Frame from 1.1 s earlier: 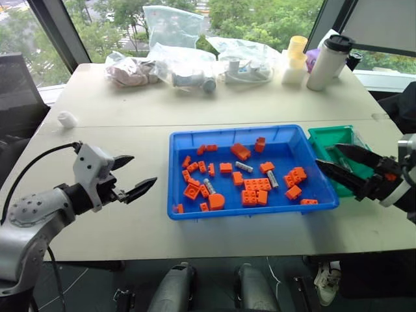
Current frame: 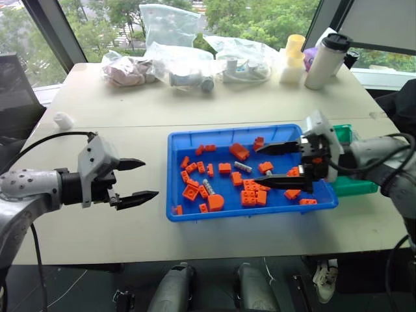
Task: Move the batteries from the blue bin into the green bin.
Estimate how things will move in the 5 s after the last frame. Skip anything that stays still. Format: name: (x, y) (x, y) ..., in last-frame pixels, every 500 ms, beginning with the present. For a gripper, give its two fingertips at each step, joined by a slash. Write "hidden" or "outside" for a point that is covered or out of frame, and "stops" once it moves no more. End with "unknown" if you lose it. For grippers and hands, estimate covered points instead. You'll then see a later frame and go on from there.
gray battery: (208, 187) (206, 188) (205, 188) (203, 189) (208, 168) (313, 118) (339, 140) hidden hidden hidden hidden
gray battery: (243, 167) (241, 166) hidden hidden (240, 166) (242, 167) (239, 166) (237, 166) (240, 166) (239, 166) (258, 157)
left gripper: (146, 163)/(159, 192) (150, 170)/(159, 202) (153, 172)/(164, 205) (157, 170)/(167, 202) (162, 168)/(174, 200) (204, 141)/(216, 171) (214, 141)/(222, 172) (200, 148)/(206, 180) (187, 159)/(191, 192) (190, 161)/(195, 194) (196, 154)/(202, 187)
right gripper: (255, 151)/(253, 180) (210, 158)/(220, 190) (198, 168)/(213, 195) (194, 176)/(209, 200) (203, 159)/(210, 177) (314, 110)/(299, 121) (334, 131)/(324, 135) (312, 118)/(286, 135) (244, 151)/(233, 173) (245, 157)/(236, 172) (259, 155)/(254, 159)

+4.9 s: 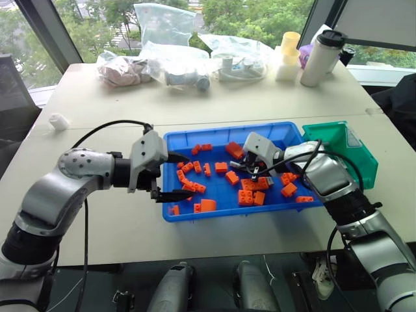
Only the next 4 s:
gray battery: (239, 166) (336, 123) (337, 145) hidden hidden hidden hidden hidden hidden
gray battery: (268, 177) (273, 179) (267, 177) (269, 177) (268, 177) (272, 177) (274, 171) (292, 145) (348, 128)
left gripper: (190, 159)/(196, 193) (220, 133)/(229, 162) (226, 129)/(234, 159) (209, 157)/(211, 190) (206, 159)/(211, 192) (206, 158)/(213, 191) (207, 155)/(214, 188) (216, 146)/(225, 180) (239, 132)/(248, 164)
right gripper: (239, 162)/(235, 168) (337, 123)/(331, 126) (356, 139)/(332, 140) (285, 138)/(276, 167) (264, 167)/(273, 197) (258, 168)/(268, 194) (267, 166)/(268, 177) (288, 142)/(285, 149) (346, 124)/(341, 127)

